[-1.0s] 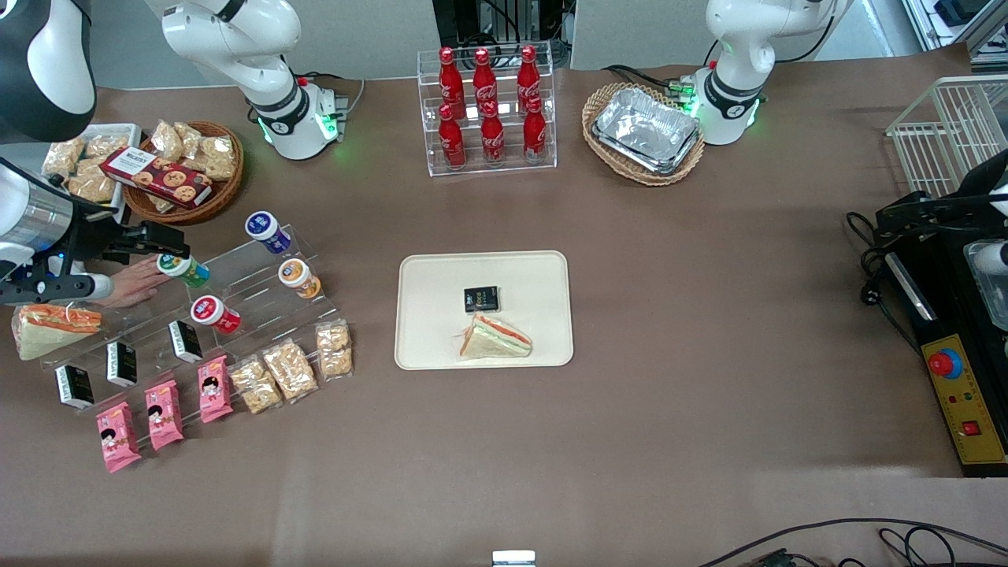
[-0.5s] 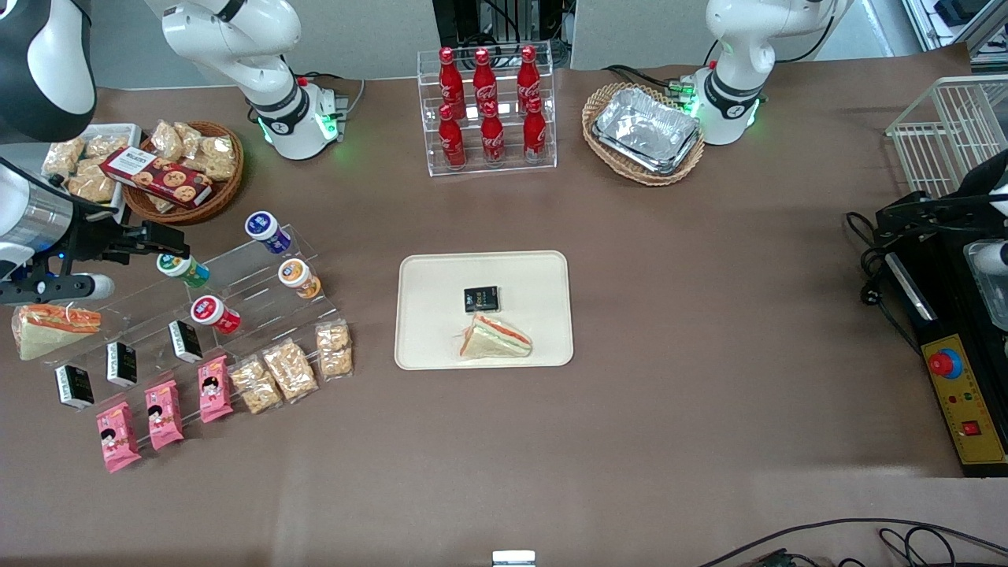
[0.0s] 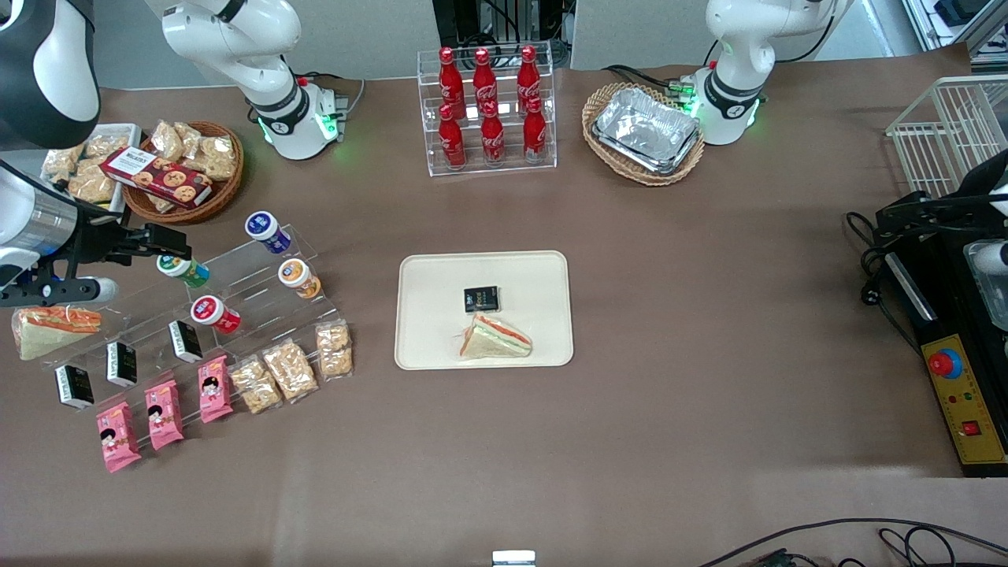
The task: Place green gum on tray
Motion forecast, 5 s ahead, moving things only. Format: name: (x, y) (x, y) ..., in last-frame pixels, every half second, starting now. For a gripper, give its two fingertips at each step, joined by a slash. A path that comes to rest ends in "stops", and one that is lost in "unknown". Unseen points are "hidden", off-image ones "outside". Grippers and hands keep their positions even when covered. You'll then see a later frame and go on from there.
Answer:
green gum bottle: (183, 268) (183, 268) (183, 268) (183, 268) (183, 268) (183, 268) (189, 264) (206, 255) (222, 246) hidden hidden
gripper: (135, 259)/(189, 254) (111, 260)/(165, 251) (105, 247)/(155, 233) (131, 260)/(177, 247) (151, 268)/(195, 256) (167, 276)/(193, 268) (164, 278)/(191, 269) (131, 274)/(160, 263) (142, 255)/(173, 244) (268, 247)/(300, 242) (361, 262)/(390, 258)

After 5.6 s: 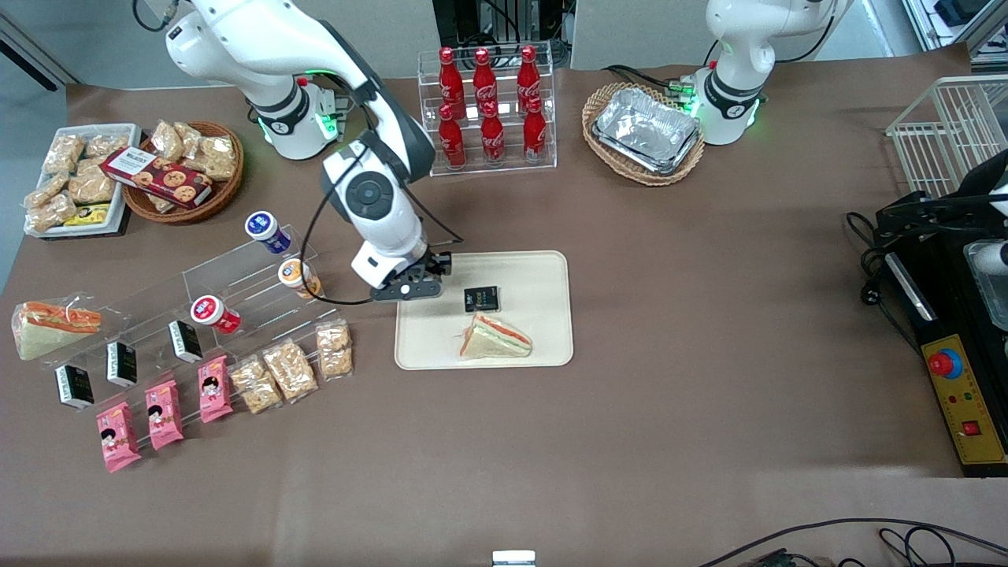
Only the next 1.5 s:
gripper: (414, 281)/(440, 278) (425, 285)/(450, 283) (407, 291)/(448, 289) (302, 289)/(347, 287)

